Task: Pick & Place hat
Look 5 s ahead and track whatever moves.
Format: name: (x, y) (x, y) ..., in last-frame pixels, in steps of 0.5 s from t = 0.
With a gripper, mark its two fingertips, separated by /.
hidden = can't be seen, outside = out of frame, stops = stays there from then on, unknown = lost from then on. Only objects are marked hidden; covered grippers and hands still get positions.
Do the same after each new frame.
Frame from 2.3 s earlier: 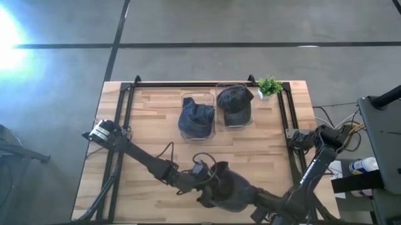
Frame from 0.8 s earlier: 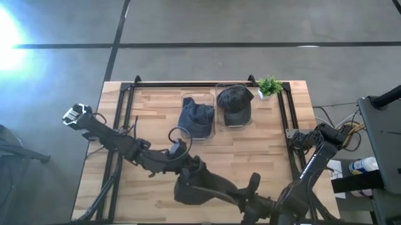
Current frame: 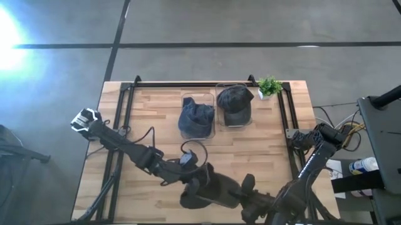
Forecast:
dark gray baseball cap: (211, 189) (217, 187) (221, 182) (239, 177) (242, 180) (234, 182) (235, 181) (235, 179) (234, 177) (231, 167) (226, 154)
robot's left gripper: (208, 174)/(211, 181) (207, 175)/(210, 182) (202, 169)/(206, 176) (195, 157)/(199, 165) (192, 161)/(196, 168) (202, 161)/(205, 167) (215, 162)/(217, 169) (220, 162)/(221, 170) (219, 169)/(220, 176) (216, 168)/(216, 168) (207, 150)/(207, 150)
robot's right gripper: (229, 193)/(229, 192) (232, 195)/(232, 194) (234, 195)/(234, 194) (248, 173)/(249, 172) (256, 165)/(256, 164) (242, 201)/(246, 195) (232, 212)/(234, 205) (233, 207)/(236, 200) (234, 202)/(237, 195) (236, 202)/(238, 195) (245, 184)/(249, 180)

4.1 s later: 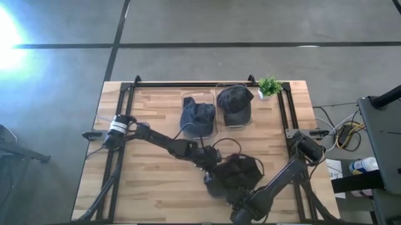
dark gray baseball cap: (234, 177) (230, 164) (225, 151) (223, 141) (227, 142) (227, 143) (230, 148) (234, 154) (240, 144) (244, 127) (242, 106)
robot's left gripper: (218, 170)/(219, 176) (214, 164)/(214, 164) (206, 148)/(206, 148) (210, 141)/(210, 141) (213, 143)/(213, 143) (214, 145)/(214, 145) (214, 153)/(214, 153) (217, 167)/(218, 169) (205, 172)/(208, 181) (202, 178)/(205, 186) (206, 185)/(210, 193)
robot's right gripper: (234, 201)/(236, 194) (239, 203)/(241, 195) (244, 183)/(247, 180) (232, 173)/(234, 172) (225, 157)/(227, 158) (221, 148)/(223, 149) (224, 152)/(224, 152) (231, 152)/(231, 152) (237, 155)/(237, 155) (248, 135)/(248, 135) (244, 118)/(244, 118)

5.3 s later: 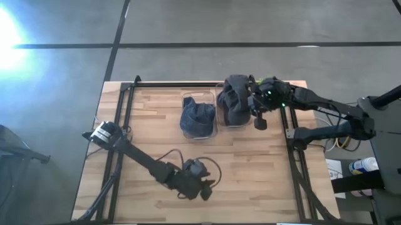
dark gray baseball cap: (237, 100) (236, 103) (234, 103) (230, 105) (227, 106) (227, 105) (227, 105) (228, 105) stops
robot's left gripper: (210, 175)/(214, 181) (223, 160)/(227, 165) (223, 156)/(227, 161) (220, 158)/(225, 163) (219, 158)/(223, 163) (219, 157)/(223, 162) (219, 156)/(223, 161) (219, 157)/(223, 162) (221, 151)/(225, 157) (196, 115)/(200, 122) (178, 119)/(178, 125)
robot's right gripper: (241, 113)/(241, 113) (240, 116)/(240, 116) (238, 110)/(238, 110) (235, 117)/(235, 117) (235, 120)/(235, 119) (244, 111)/(246, 106) (231, 97)/(232, 93) (229, 102)/(231, 98) (232, 98)/(234, 94) (262, 98)/(265, 94) (269, 119)/(270, 114)

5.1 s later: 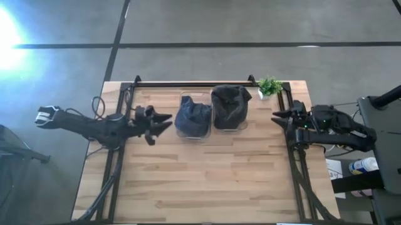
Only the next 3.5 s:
robot's left gripper: (173, 116)/(173, 122) (161, 106)/(162, 111) (161, 107)/(163, 112) (155, 106)/(156, 110) (143, 100)/(145, 104) (149, 106)/(152, 109) (154, 113)/(157, 120) (155, 113)/(157, 120)
robot's right gripper: (270, 119)/(271, 115) (262, 123)/(261, 118) (256, 128)/(255, 123) (254, 131)/(253, 127) stops

